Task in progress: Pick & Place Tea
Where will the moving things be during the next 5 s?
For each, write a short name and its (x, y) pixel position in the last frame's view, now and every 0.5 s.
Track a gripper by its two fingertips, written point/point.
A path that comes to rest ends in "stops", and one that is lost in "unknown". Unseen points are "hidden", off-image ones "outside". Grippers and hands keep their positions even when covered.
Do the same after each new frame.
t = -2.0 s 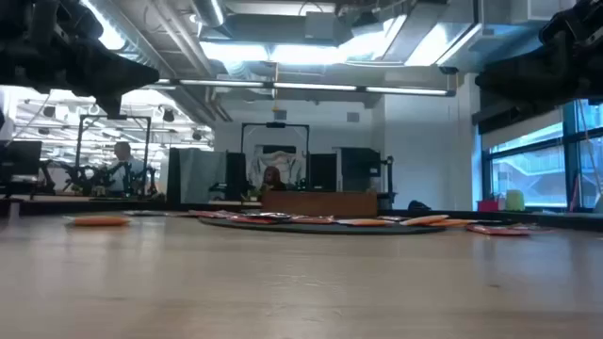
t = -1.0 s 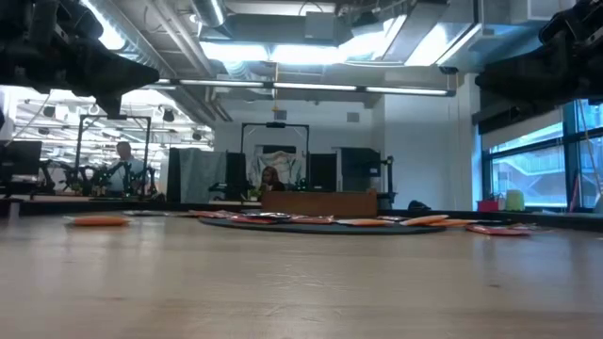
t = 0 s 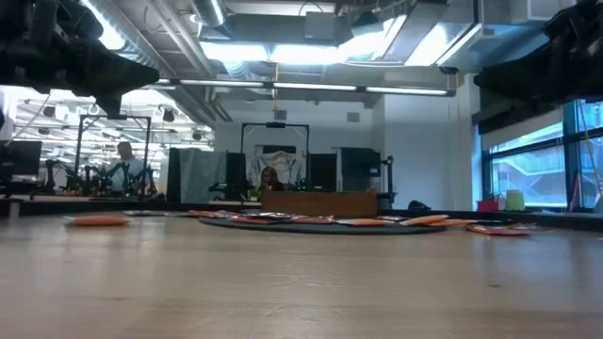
robot's left gripper: (161, 79)/(161, 78) (161, 79)/(161, 78) (162, 75)/(161, 73) (163, 50)/(162, 48) (161, 36)/(161, 34) (163, 37)/(163, 35) (235, 26)/(235, 24) (355, 88)/(355, 86) (419, 161)/(420, 160) (422, 207)/(423, 207) (411, 218)/(412, 218)
robot's right gripper: (478, 79)/(472, 84) (482, 66)/(474, 77) (474, 48)/(470, 70) (477, 34)/(470, 66) (443, 63)/(450, 86) (426, 157)/(444, 173) (426, 171)/(445, 185) (426, 172)/(445, 186) (427, 173)/(445, 186) (425, 183)/(445, 196) (423, 203)/(443, 215)

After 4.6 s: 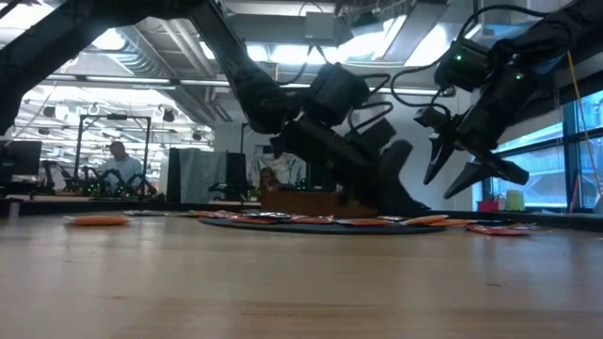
white and orange tea packet: (424, 220) (424, 219) (423, 218) (422, 218) (419, 216) (375, 140) (354, 160) (341, 175) (348, 179) (354, 193) (354, 193)
robot's left gripper: (416, 212)/(417, 212) (409, 220)/(410, 220) (408, 224)/(409, 224) (407, 225)/(408, 225) (405, 198)/(406, 198) (355, 65)/(355, 64) (322, 44)/(322, 43) (323, 53)/(323, 52) (324, 53)/(324, 51) (324, 53)/(324, 51) (310, 76)/(310, 75)
robot's right gripper: (425, 187)/(444, 200) (418, 204)/(438, 216) (412, 209)/(430, 220) (418, 212)/(423, 215) (420, 206)/(421, 207) (378, 125)/(378, 125) (353, 152)/(353, 152) (344, 168)/(344, 168) (349, 170)/(350, 171) (348, 170)/(352, 171) (339, 145)/(343, 150)

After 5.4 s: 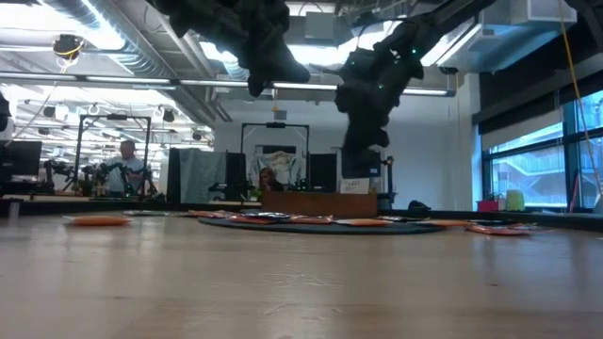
robot's left gripper: (308, 80)/(308, 79) (293, 108)/(294, 107) (295, 187)/(296, 187) (328, 171)/(329, 170) (341, 157)/(342, 156) (341, 157)/(342, 156) (336, 160)/(345, 152) (366, 153)/(374, 147) (386, 187)/(390, 185) (388, 204)/(388, 204) (387, 217)/(387, 217)
robot's right gripper: (351, 156)/(355, 162) (345, 156)/(350, 161) (334, 150)/(338, 156) (398, 174)/(401, 180) (402, 193)/(408, 196) (380, 187)/(391, 193) (371, 184)/(392, 193) (401, 189)/(422, 196) (414, 179)/(438, 193) (412, 191)/(438, 206) (405, 208)/(432, 222)

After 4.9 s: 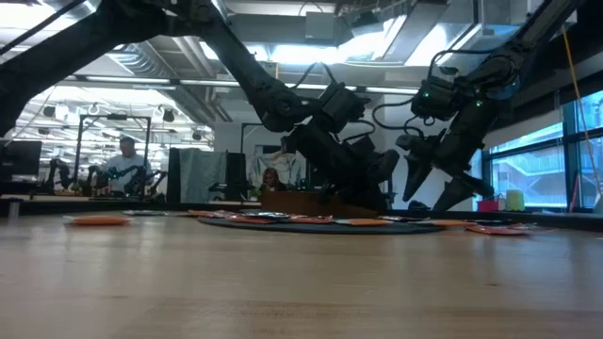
pink peach tea packet: (399, 219) (400, 217) (401, 214) (401, 212) (404, 207) (411, 198) (417, 194) (417, 192) (422, 197) (425, 182) (414, 138)
white and orange tea packet: (445, 223) (444, 222) (443, 220) (441, 219) (436, 210) (439, 198) (446, 197) (447, 196) (450, 214) (451, 224) (450, 224)
white and orange tea packet: (363, 222) (363, 222) (364, 222) (365, 222) (365, 221) (367, 200) (370, 200) (372, 202) (372, 215) (370, 223) (369, 223)
robot's left gripper: (386, 211)/(387, 211) (387, 219)/(387, 219) (386, 220)/(386, 220) (386, 221)/(386, 221) (387, 222)/(387, 222) (385, 226)/(385, 226) (384, 227)/(384, 226) (384, 227)/(384, 227) (384, 227)/(384, 227) (393, 212)/(393, 212) (376, 104)/(376, 104)
robot's right gripper: (405, 204)/(432, 219) (399, 206)/(425, 221) (403, 208)/(419, 217) (409, 212)/(413, 214) (416, 203)/(417, 204) (427, 195)/(428, 195) (433, 191)/(434, 191) (429, 189)/(431, 190) (432, 190)/(432, 190) (429, 168)/(429, 169) (417, 109)/(417, 110)

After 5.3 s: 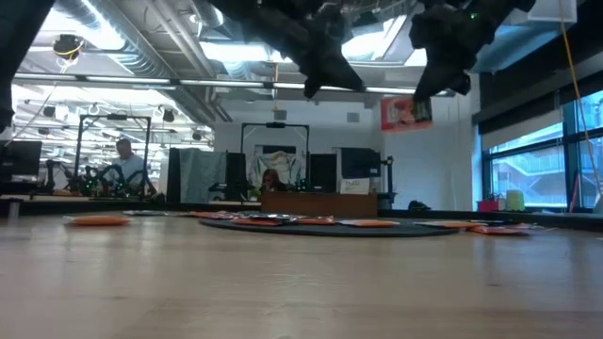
pink peach tea packet: (406, 112) (396, 108) (377, 103) (370, 104) (366, 107) (363, 110) (357, 95) (352, 75) (348, 59) (351, 55) (351, 51)
robot's left gripper: (358, 87)/(359, 86) (361, 83)/(360, 77) (364, 81)/(364, 73) (364, 80)/(364, 75) (358, 89)/(358, 89) (351, 93)/(351, 93) (336, 59)/(336, 59) (332, 48)/(332, 48) stops
robot's right gripper: (416, 100)/(416, 100) (405, 97)/(405, 97) (386, 91)/(387, 91) (386, 90)/(386, 91) (382, 87)/(382, 87) (386, 77)/(387, 86) (372, 44)/(374, 56) (366, 46)/(368, 56) (357, 43)/(361, 52) (366, 40)/(367, 56) (369, 39)/(372, 59)

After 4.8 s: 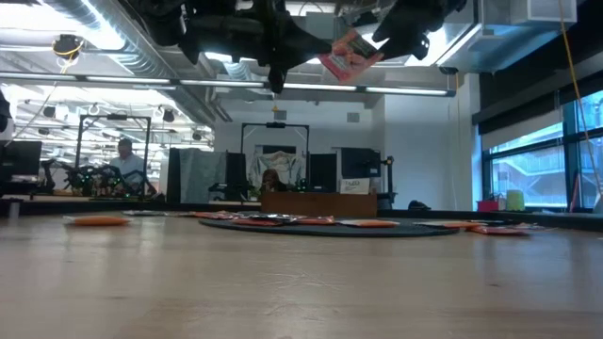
pink peach tea packet: (351, 56) (353, 43) (353, 51) (353, 72) (341, 117) (326, 168) (323, 181) (322, 184) (322, 186) (320, 195) (320, 195)
robot's left gripper: (332, 48)/(332, 48) (334, 31)/(334, 31) (334, 33)/(334, 32) (299, 82)/(301, 73) (268, 96)/(271, 90) (262, 102)/(265, 97) (258, 107)/(261, 103) (257, 108)/(260, 104) (257, 109)/(260, 105) (257, 109)/(260, 105) (267, 97)/(270, 92)
robot's right gripper: (374, 43)/(375, 61) (366, 39)/(368, 52) (365, 42)/(365, 43) (366, 65)/(366, 65) (346, 127)/(346, 127) (334, 162)/(334, 162) (331, 180)/(331, 180) (329, 180)/(329, 180) (328, 180)/(328, 180) (332, 172)/(333, 170) (309, 128)/(310, 132)

